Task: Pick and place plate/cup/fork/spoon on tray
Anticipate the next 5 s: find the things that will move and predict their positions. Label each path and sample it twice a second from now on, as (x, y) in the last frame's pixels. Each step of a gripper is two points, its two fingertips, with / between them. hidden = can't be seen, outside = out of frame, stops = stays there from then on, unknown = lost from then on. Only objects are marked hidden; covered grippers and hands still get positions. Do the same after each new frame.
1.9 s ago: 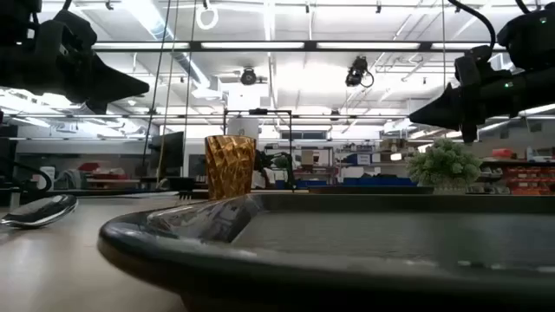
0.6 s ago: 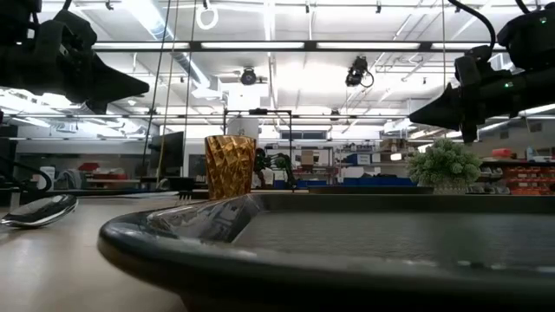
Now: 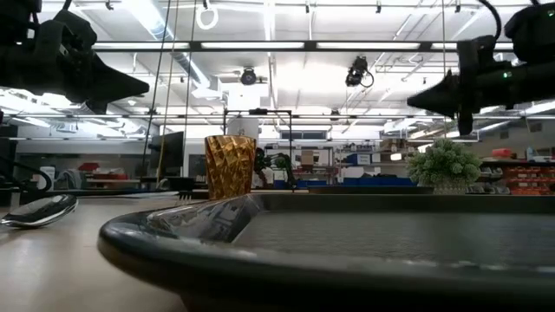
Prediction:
amber textured cup: (230, 167) (230, 167) (230, 167) (230, 167) (230, 167) (230, 167) (230, 167) (230, 167) (230, 167) (233, 167) (243, 159)
right gripper: (407, 101)/(408, 103) (391, 49)/(393, 51) (341, 88)/(343, 92) (283, 108)/(289, 114) (245, 107)/(251, 112) (234, 128)/(238, 130) (231, 131)/(232, 131) (232, 133)/(230, 130) (241, 140)/(239, 137) (247, 143)/(245, 140) (253, 135)/(251, 132)

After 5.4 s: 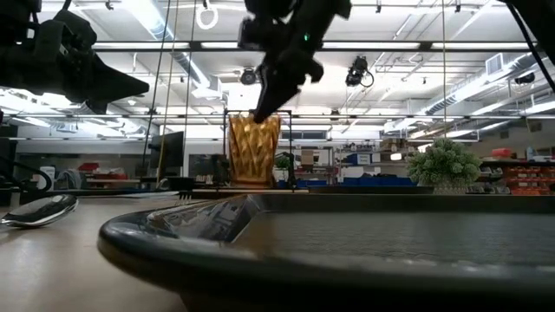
amber textured cup: (253, 149) (334, 118) (453, 123) (532, 143) (538, 150) (545, 156) stops
dark round plate: (371, 192) (371, 192) (371, 192) (371, 192) (371, 192) (371, 192) (371, 192) (371, 192) (371, 192) (371, 192) (384, 174)
right gripper: (258, 123)/(256, 120) (338, 82)/(336, 79) (458, 78)/(455, 74) (532, 92)/(529, 88) outside outside outside (424, 123)/(422, 119) (383, 173)/(382, 169) (387, 198)/(386, 194) (408, 168)/(406, 165)

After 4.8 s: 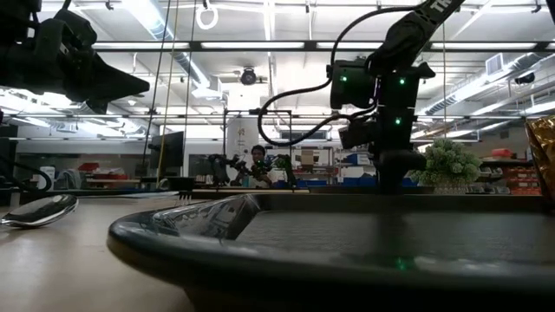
dark round plate: (371, 192) (404, 147) (437, 103) (487, 119) (522, 187) (530, 200) stops
left gripper: (149, 88)/(146, 94) (149, 88)/(146, 94) (149, 88)/(146, 94) (149, 88)/(146, 94) (149, 88)/(146, 94) (149, 88)/(146, 94) (149, 88)/(146, 94) (149, 87)/(146, 94) (149, 81)/(146, 89) (148, 63)/(146, 67) (143, 80)/(139, 84)
right gripper: (389, 199)/(388, 196) (436, 121)/(433, 120) (482, 42)/(479, 44) outside outside outside outside (313, 28)/(316, 34) (326, 39)/(330, 43) (374, 47)/(377, 53) (383, 42)/(386, 48)

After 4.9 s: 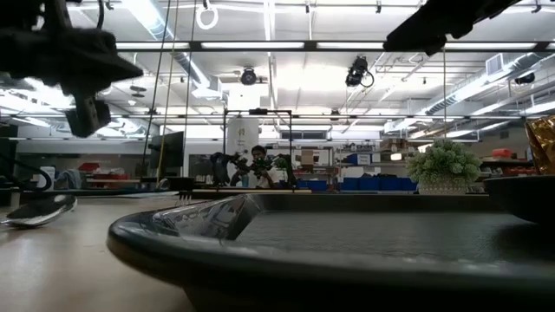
fork with red handle: (178, 205) (178, 205) (178, 205) (178, 205) (178, 205) (178, 205) (178, 205) (178, 205) (157, 210) (161, 185) (213, 137)
left gripper: (142, 71)/(140, 75) (144, 116)/(137, 116) (170, 146)/(165, 145) (186, 163)/(173, 162) (179, 190)/(164, 187) (179, 197)/(162, 193) (179, 203)/(161, 198) (178, 208)/(161, 205) (176, 210)/(166, 209) (184, 190)/(176, 189) (239, 135)/(231, 135)
right gripper: (383, 42)/(386, 49) (382, 40)/(385, 46) (384, 37)/(388, 42) (381, 16)/(384, 21) (385, 9)/(388, 14) (384, 9)/(387, 15) (382, 9)/(386, 15) (382, 10)/(385, 16) (382, 10)/(385, 16) (382, 11)/(386, 17) (380, 20)/(384, 26)

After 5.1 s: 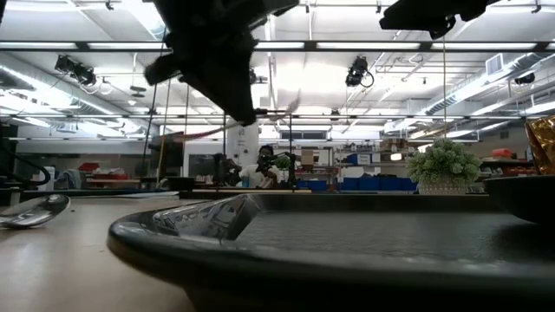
fork with red handle: (225, 127) (328, 124) (437, 150) (430, 190) (392, 232) (392, 232) (401, 233) (436, 237) (440, 237) (460, 237) (460, 237)
left gripper: (252, 122)/(245, 123) (348, 115)/(339, 121) (436, 142)/(425, 145) (426, 177)/(411, 182) (393, 212)/(373, 221) (377, 194)/(357, 197) (381, 208)/(369, 209) (409, 230)/(392, 228) (439, 230)/(419, 231) (479, 219)/(456, 219) (481, 199)/(464, 203)
right gripper: (379, 22)/(383, 28) (385, 5)/(389, 10) outside outside outside outside outside outside outside outside outside

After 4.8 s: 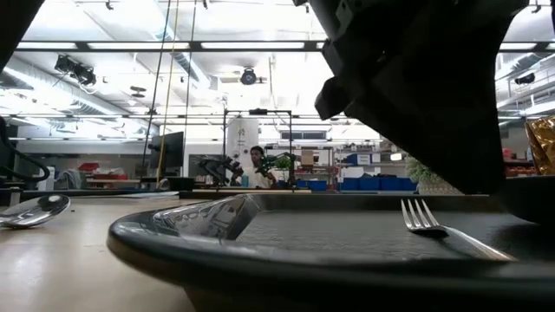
fork with red handle: (460, 237) (460, 237) (460, 237) (460, 237) (460, 237) (462, 237) (466, 237) (472, 236) (473, 236) stops
left gripper: (493, 192)/(472, 193) (464, 210)/(453, 217) (467, 202)/(435, 220) (471, 201)/(439, 217) (477, 201)/(448, 212) (482, 205)/(455, 215) (484, 217)/(463, 225) (499, 171)/(484, 178) (488, 171)/(457, 182) (473, 198)/(438, 210) (466, 221)/(441, 230)

